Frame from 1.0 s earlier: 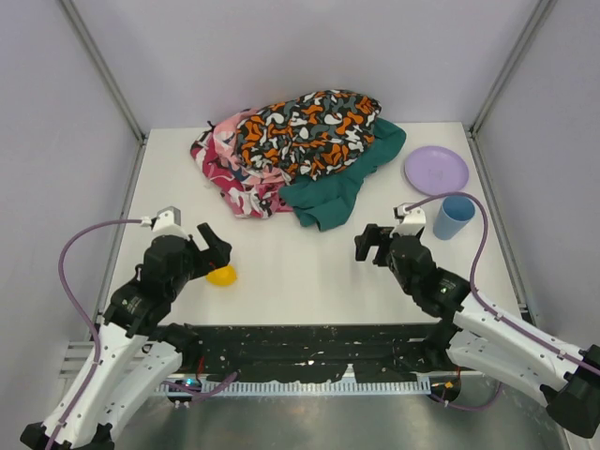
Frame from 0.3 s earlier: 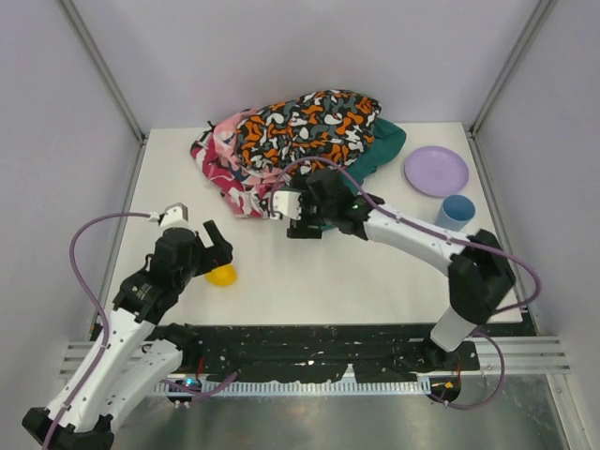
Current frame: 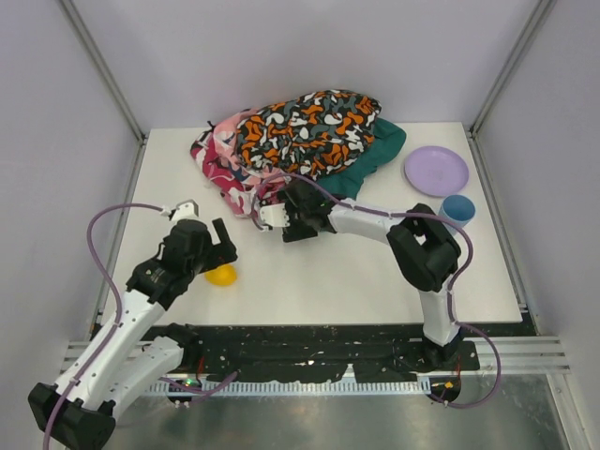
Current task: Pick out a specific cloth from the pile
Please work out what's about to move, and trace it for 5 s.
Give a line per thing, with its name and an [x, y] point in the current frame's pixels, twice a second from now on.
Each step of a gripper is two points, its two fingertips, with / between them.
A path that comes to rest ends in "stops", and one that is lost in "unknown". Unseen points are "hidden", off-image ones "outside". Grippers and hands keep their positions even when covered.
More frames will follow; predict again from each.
light blue drawstring cloth: hidden hidden hidden hidden hidden [332, 150] [335, 155] [336, 156] [333, 156] [329, 157] [304, 127]
orange and black camouflage cloth: [307, 133] [307, 133] [307, 132] [308, 131] [310, 126] [324, 90] [334, 96] [336, 98] [336, 99] [336, 100] [339, 105]
dark teal cloth: [343, 176] [344, 174] [348, 170] [349, 168] [352, 161] [358, 127] [359, 138] [359, 140] [358, 143] [356, 145] [356, 148]
left gripper: [217, 219]/[235, 255] [222, 217]/[238, 254] [225, 213]/[240, 250] [227, 205]/[241, 242] [231, 197]/[245, 236] [251, 184]/[262, 220] [304, 131]/[315, 160] [314, 132]/[320, 152] [311, 139]/[316, 153] [305, 142]/[308, 152] [295, 83]/[297, 91]
right gripper: [284, 240]/[316, 233] [286, 194]/[307, 184] [285, 191]/[291, 171] [283, 187]/[287, 167] [289, 174]/[292, 158] [363, 85]/[369, 81] [383, 93]/[390, 91] [386, 96]/[394, 94] [386, 100]/[393, 98] [385, 102]/[392, 101] [354, 117]/[362, 115]

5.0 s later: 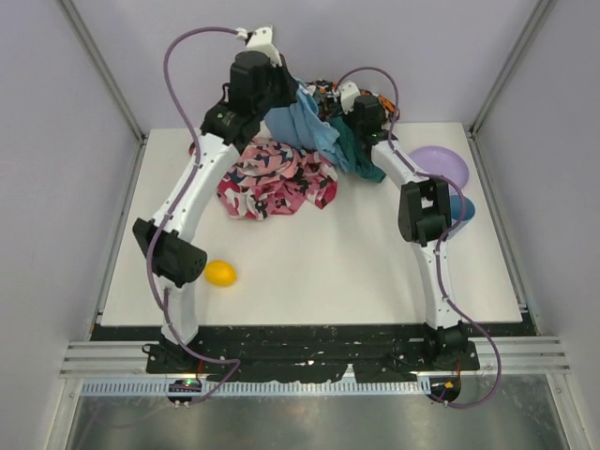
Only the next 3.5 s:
light blue drawstring cloth: [305, 127] [282, 108] [220, 162] [265, 183] [282, 200] [310, 246] [311, 255] [310, 256]
orange and black camouflage cloth: [339, 105] [325, 114] [315, 117] stops
dark teal cloth: [356, 148] [345, 157] [335, 169] [338, 165] stops
left gripper: [295, 84]/[297, 92] [247, 21]/[249, 29] [222, 26]/[224, 34] [235, 93]/[236, 99] [261, 129]/[261, 134] [325, 202]/[324, 208] [277, 223]/[285, 235] [245, 212]/[263, 231]
right gripper: [354, 117]/[362, 114] [338, 127]/[345, 125] [320, 142]/[327, 138] [323, 135]/[336, 155] [367, 150]/[374, 176] [404, 212]/[420, 222] [407, 241]/[424, 252] [408, 250]/[425, 262]

